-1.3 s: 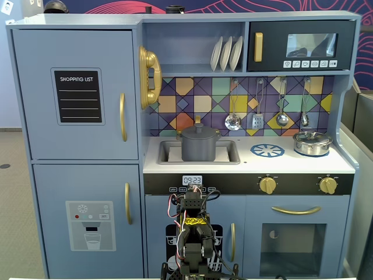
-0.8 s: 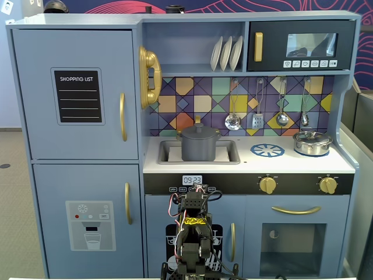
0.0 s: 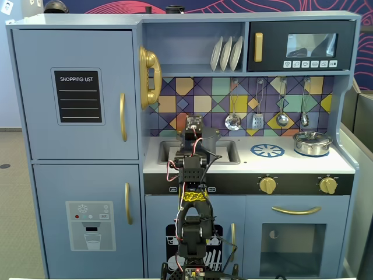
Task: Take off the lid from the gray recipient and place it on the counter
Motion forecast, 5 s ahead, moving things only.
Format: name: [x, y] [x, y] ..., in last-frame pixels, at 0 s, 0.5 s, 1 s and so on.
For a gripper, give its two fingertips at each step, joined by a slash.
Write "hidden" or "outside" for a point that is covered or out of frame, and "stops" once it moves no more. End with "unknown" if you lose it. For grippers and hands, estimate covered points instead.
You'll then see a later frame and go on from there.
gray pot lid: [199, 132] [199, 132] [199, 132] [201, 130] [205, 126] [210, 121] [237, 136] [260, 150] [262, 159] stops
black robot gripper: [189, 140]/[201, 140] [192, 135]/[203, 135] [194, 131]/[205, 131] [197, 126]/[207, 126] [202, 122]/[209, 122] [206, 118]/[212, 118] [234, 132]/[240, 133] [257, 145]/[264, 147] [259, 153]/[266, 155] [250, 154]/[261, 158] [227, 166]/[236, 169]

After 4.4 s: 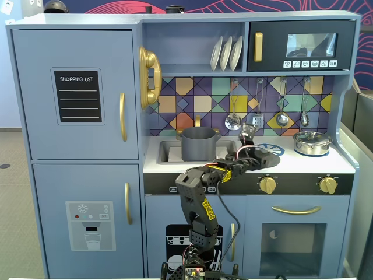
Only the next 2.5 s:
black robot gripper: [255, 151]/[266, 156] [232, 163]/[241, 167] [209, 176]/[216, 177] [190, 188]/[195, 188] [188, 198]/[194, 198] [188, 198]/[194, 198]

